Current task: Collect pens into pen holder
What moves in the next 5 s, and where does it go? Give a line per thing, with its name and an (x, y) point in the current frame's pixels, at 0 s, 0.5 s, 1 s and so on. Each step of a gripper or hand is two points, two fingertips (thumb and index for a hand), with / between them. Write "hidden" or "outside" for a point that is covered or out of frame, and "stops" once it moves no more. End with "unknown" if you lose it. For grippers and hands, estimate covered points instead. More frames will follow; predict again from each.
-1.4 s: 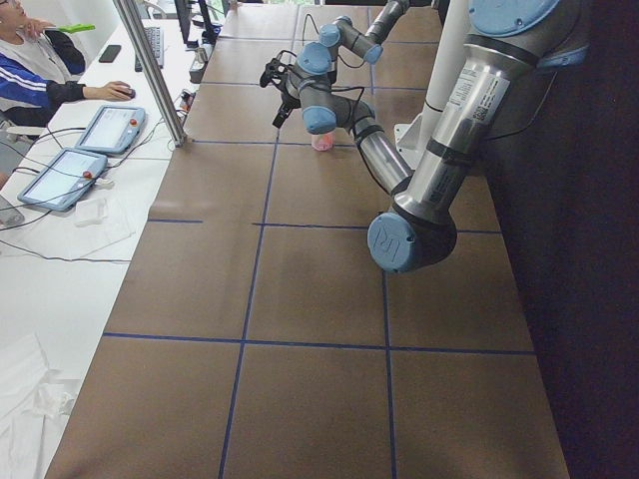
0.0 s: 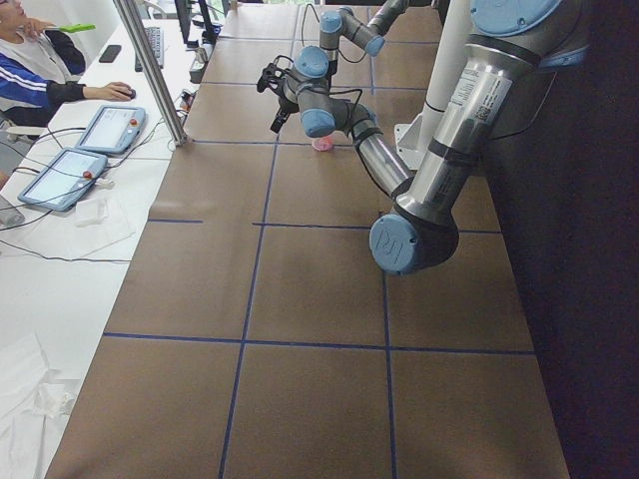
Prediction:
purple pen: hidden hidden hidden (309, 85) (312, 93) (316, 102) (318, 108) hidden hidden hidden (323, 126)
human hand on the left: (124, 87)/(135, 95) (94, 75)/(103, 80) (63, 64)/(71, 65) (42, 56)/(49, 54) (44, 57)/(52, 55) (46, 58)/(55, 56) stops
human hand on the right: (28, 28)/(24, 35) (33, 23)/(29, 25) (38, 18)/(34, 14) (41, 14)/(36, 7) (38, 14)/(31, 6) (34, 13)/(27, 5) (32, 13)/(24, 5) (33, 13)/(25, 6) stops
robot's left gripper: (275, 130)/(287, 110) (267, 141)/(279, 121) (256, 151)/(271, 134) (254, 159)/(269, 141) (256, 169)/(271, 152) (256, 172)/(271, 155) (256, 173)/(271, 155) (255, 175)/(270, 157) (249, 177)/(265, 160) (237, 194)/(255, 174) (224, 240)/(237, 213)
robot's right gripper: (326, 102)/(326, 100) (309, 86)/(309, 85) (292, 69)/(292, 68) (294, 74)/(293, 74) (303, 93)/(302, 92) (308, 103)/(307, 102) (314, 109)/(313, 107) (318, 109)/(312, 102) (311, 99)/(304, 91) (294, 79)/(290, 71) (281, 44)/(281, 37)

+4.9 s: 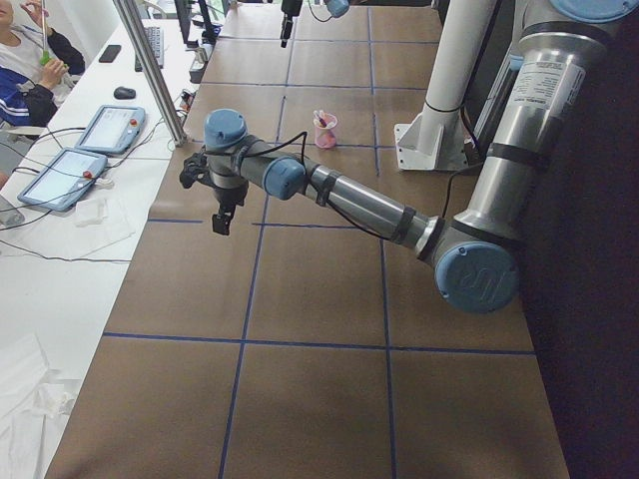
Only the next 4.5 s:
human hand on the left: (50, 62)/(59, 60) (49, 59)/(58, 56) (47, 56)/(57, 52) (40, 48)/(49, 45) (28, 37)/(37, 35) (20, 29)/(28, 28) stops
human hand on the right: (37, 12)/(28, 4) (41, 12)/(34, 3) (45, 13)/(41, 2) stops
robot's left gripper: (227, 228)/(242, 202) (214, 303)/(222, 270) (223, 353)/(229, 315) (241, 364)/(245, 326) (251, 363)/(255, 324) (260, 366)/(264, 328) (271, 358)/(275, 321) (281, 361)/(283, 324) stops
robot's right gripper: (282, 49)/(282, 42) (281, 26)/(279, 18) (288, 9)/(288, 3) outside outside outside outside stops

